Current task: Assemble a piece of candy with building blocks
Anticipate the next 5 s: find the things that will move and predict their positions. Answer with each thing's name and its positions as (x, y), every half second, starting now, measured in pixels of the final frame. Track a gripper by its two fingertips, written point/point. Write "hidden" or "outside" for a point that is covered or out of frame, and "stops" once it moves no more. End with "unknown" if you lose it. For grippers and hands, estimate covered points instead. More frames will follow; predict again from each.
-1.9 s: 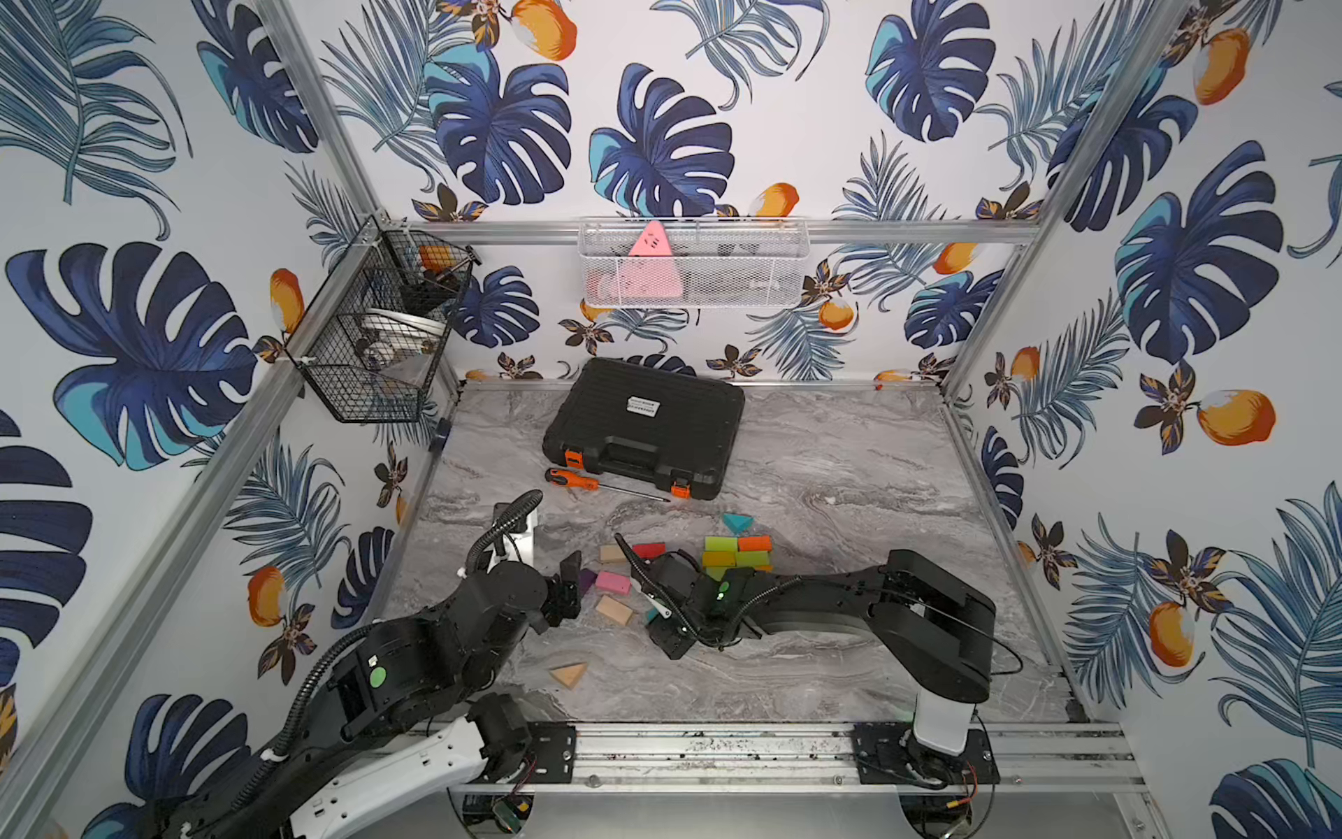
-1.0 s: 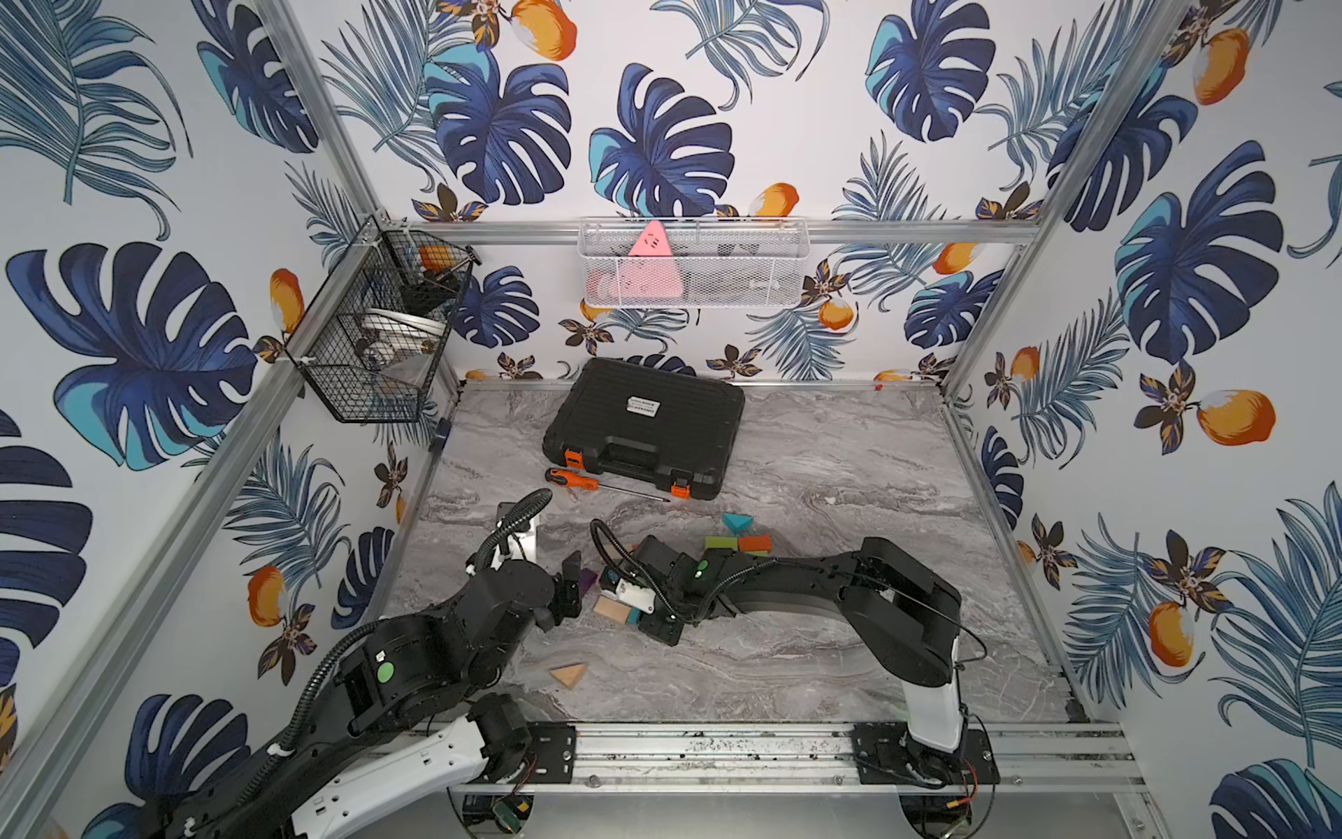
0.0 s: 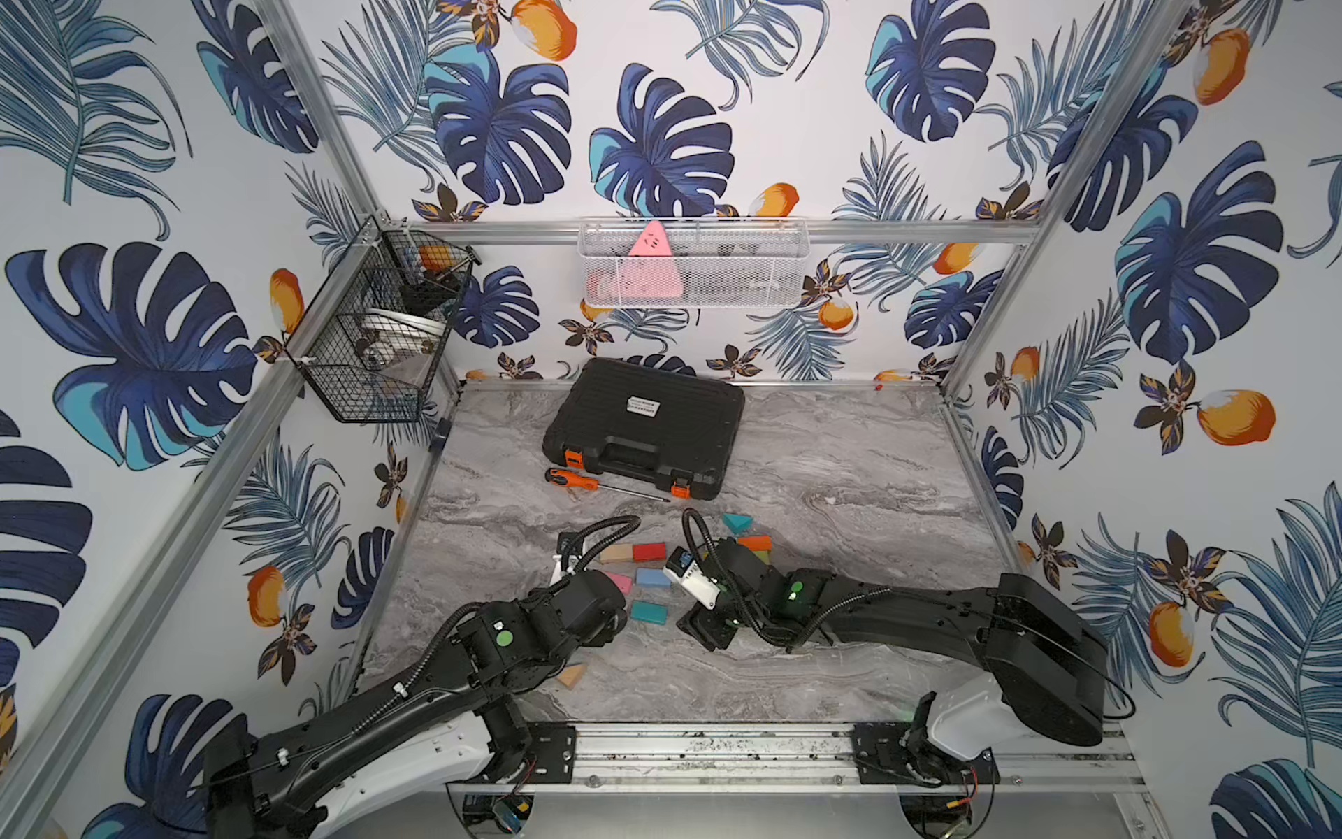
robot's left gripper: (562, 597)/(607, 599) (565, 620)/(603, 617) (573, 632)/(602, 627) (578, 620)/(607, 614) (581, 616)/(609, 610) stops
robot's right gripper: (680, 625)/(699, 595) (664, 630)/(691, 605) (660, 632)/(689, 608) (660, 629)/(689, 606) (661, 621)/(691, 600) (650, 618)/(688, 592) (652, 610)/(687, 589) (651, 604)/(685, 585) (655, 597)/(685, 579) (650, 598)/(675, 581) (649, 597)/(670, 582)

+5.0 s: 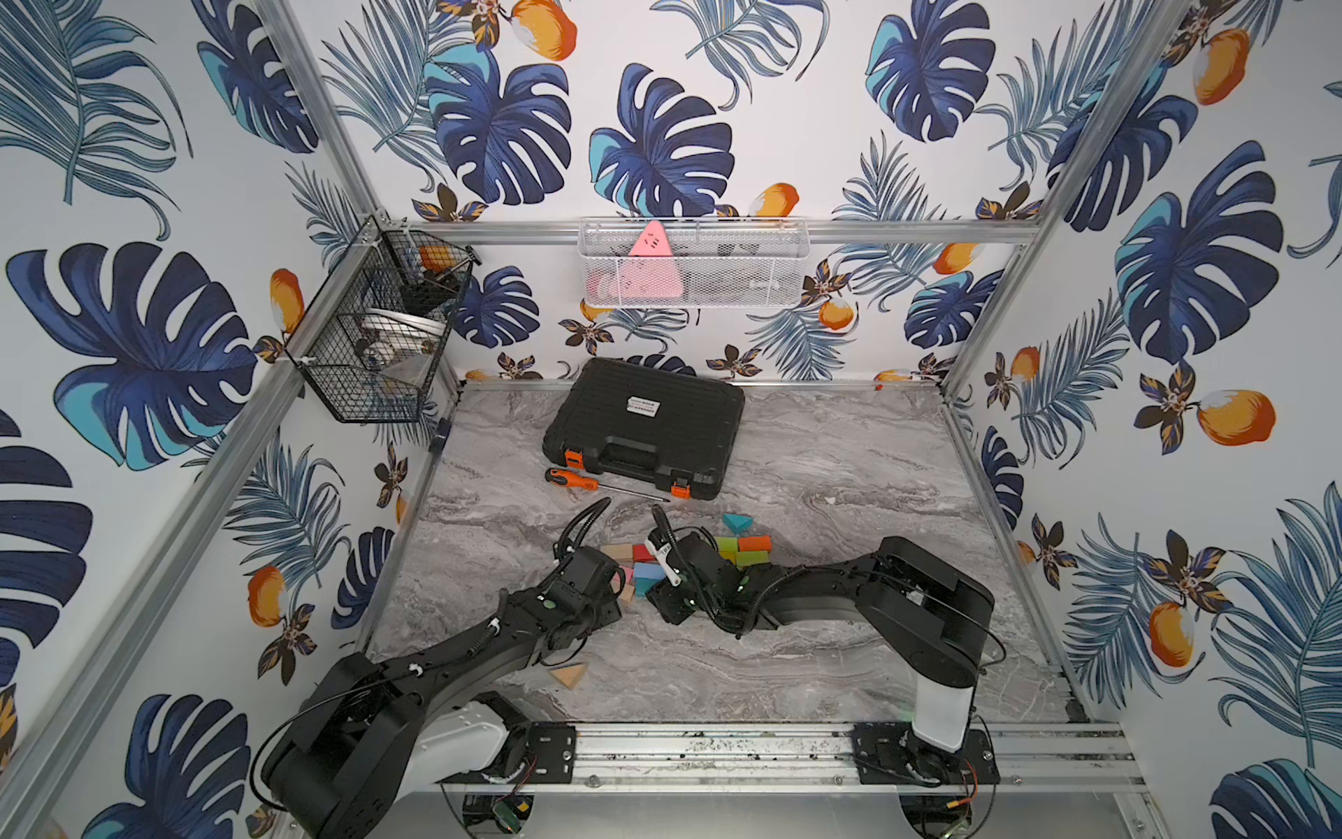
robot's left gripper: (588, 611)/(613, 601) (589, 612)/(614, 602) (574, 621)/(602, 610) (581, 582)/(594, 577) (587, 565)/(600, 559) (568, 567)/(583, 559) (580, 589)/(589, 585) (596, 610)/(602, 608) (603, 619)/(607, 617) (613, 623)/(617, 622) (620, 609)/(623, 608)

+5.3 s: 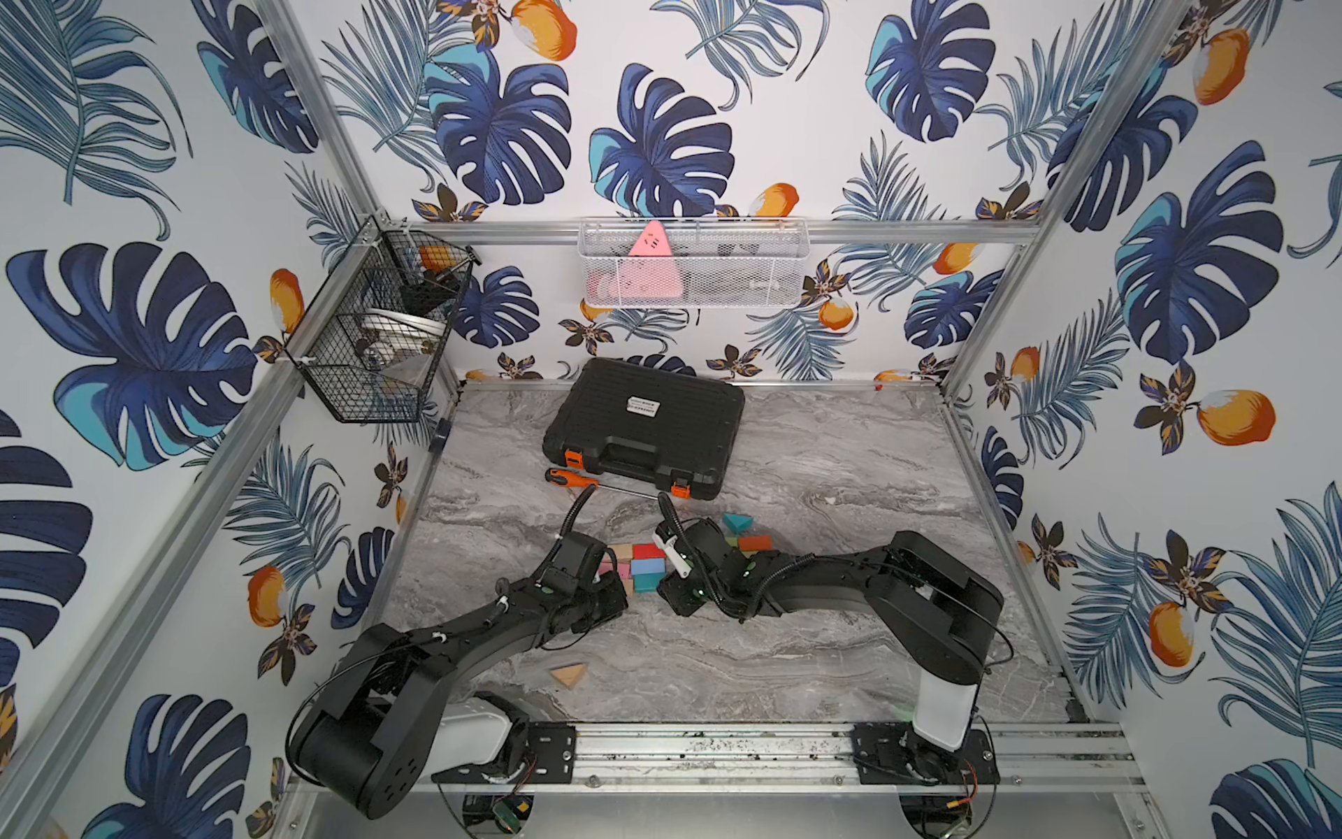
robot's left gripper: (622, 602)/(624, 601) (619, 604)/(623, 602) (595, 588)/(599, 586) (586, 580)/(588, 579) (584, 582)/(587, 581) (592, 571)/(595, 570) (589, 575)/(596, 573) (563, 542)/(584, 533) (508, 550)/(538, 539) (484, 563)/(521, 549) (485, 563)/(522, 550)
robot's right gripper: (660, 591)/(680, 576) (660, 591)/(680, 576) (659, 592)/(679, 576) (661, 591)/(681, 575) (662, 593)/(683, 577) (663, 594)/(683, 578) (664, 595)/(685, 579) (650, 579)/(678, 557) (588, 555)/(620, 535) (569, 552)/(599, 536) (561, 560)/(584, 547)

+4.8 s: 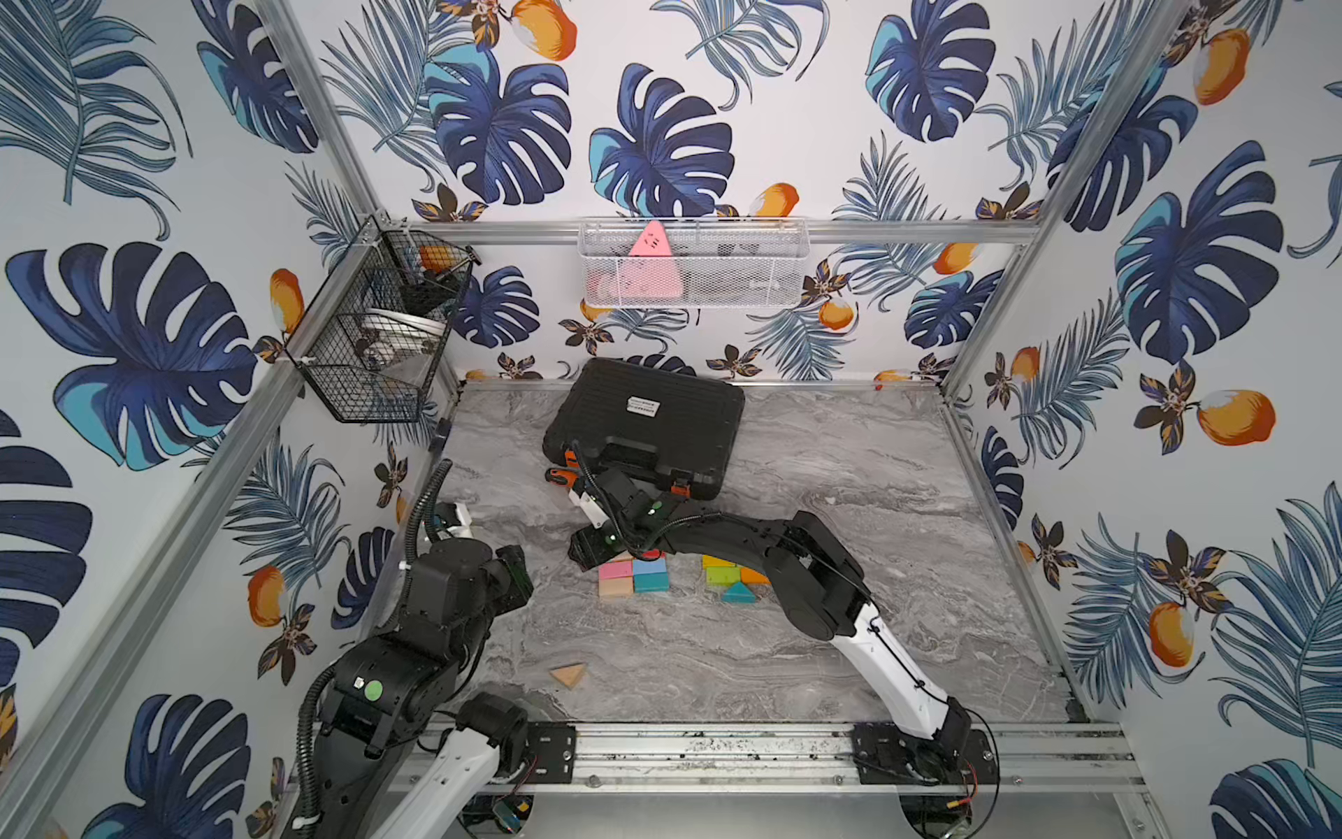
purple triangular block: hidden hidden hidden (625, 493) (667, 495) hidden hidden hidden (640, 522) hidden hidden
robot's left gripper: (484, 563)/(522, 549) (485, 564)/(522, 550) (486, 564)/(524, 550) (537, 531)/(582, 531) (624, 508)/(658, 564) (648, 485)/(676, 544) (653, 486)/(676, 534) (655, 488)/(674, 524) (630, 508)/(658, 534) (613, 604)/(645, 611) (621, 609)/(652, 614)
robot's right gripper: (569, 555)/(595, 542) (559, 564)/(578, 552) (558, 559)/(570, 551) (610, 483)/(620, 479) (660, 478)/(666, 478) (655, 492)/(660, 494) (653, 494)/(657, 497) (654, 493)/(658, 496) (682, 470)/(695, 478) (742, 474)/(763, 483) (739, 486)/(759, 495)

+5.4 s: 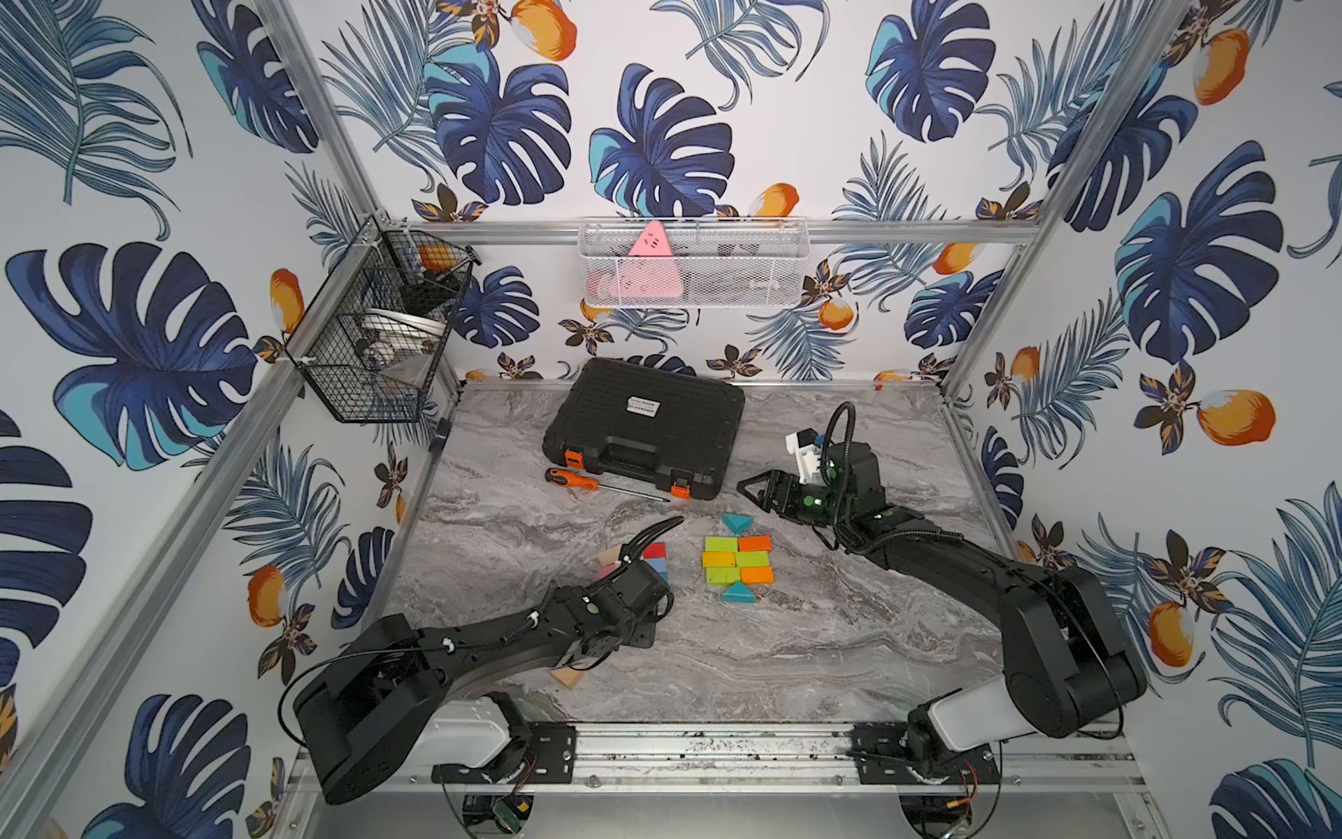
robot's left gripper: (618, 614)/(650, 619) (621, 611)/(654, 616) (620, 598)/(661, 604) (580, 531)/(625, 533) (555, 535)/(597, 538) stops
robot's right gripper: (739, 486)/(759, 494) (738, 486)/(758, 494) (737, 487)/(758, 495) (690, 576)/(702, 565) (679, 675)/(679, 674) (643, 652)/(644, 651) (637, 635)/(637, 633) (636, 624)/(637, 623) stops

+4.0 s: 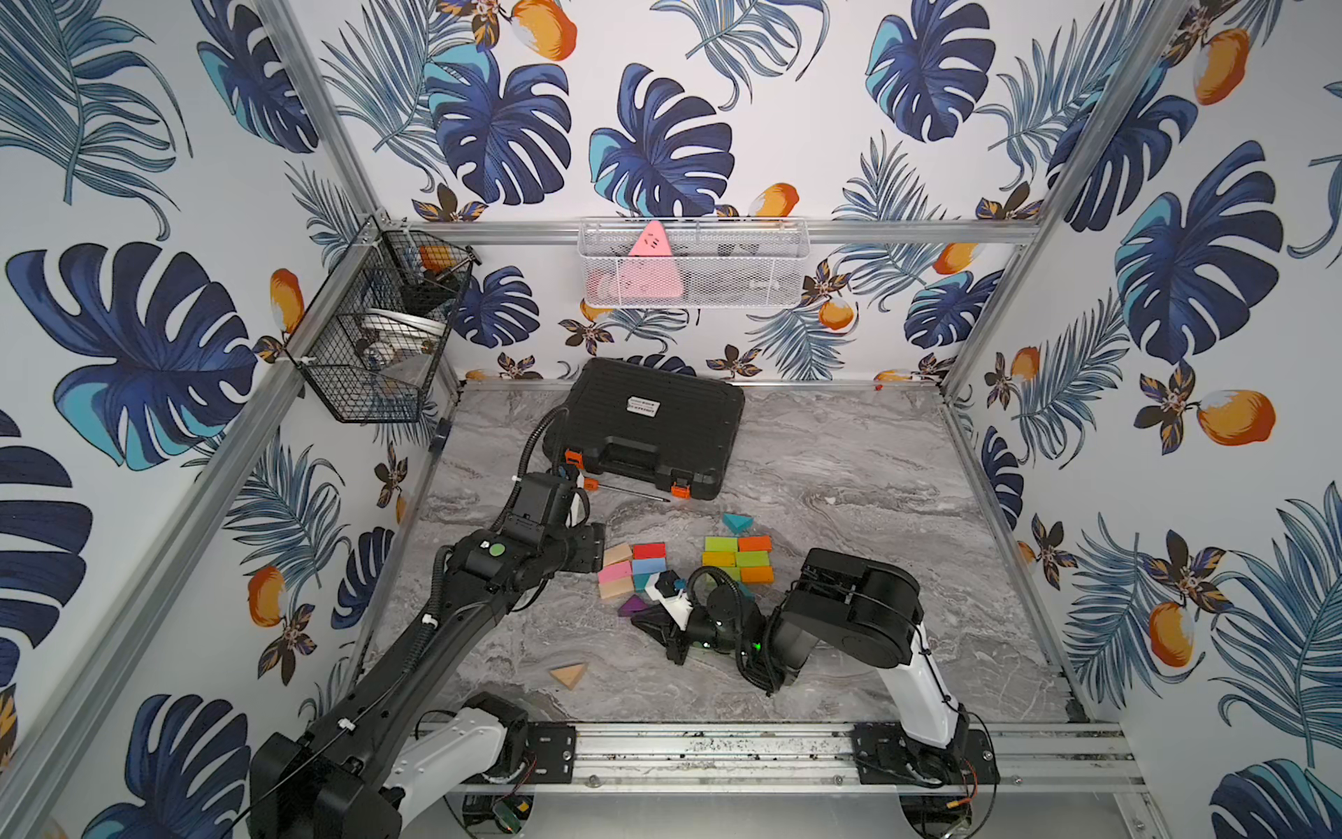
robot's left gripper: (562, 536)/(603, 540) (562, 536)/(603, 540) (561, 537)/(603, 540) (553, 541)/(587, 537) (592, 515)/(604, 512) (612, 526)/(619, 524) (625, 527)/(628, 526) (625, 535)/(628, 535) stops
robot's right gripper: (634, 620)/(636, 616) (634, 619)/(636, 616) (635, 620)/(637, 614) (633, 628)/(636, 620) (674, 608)/(677, 599) (704, 600)/(708, 591) stops

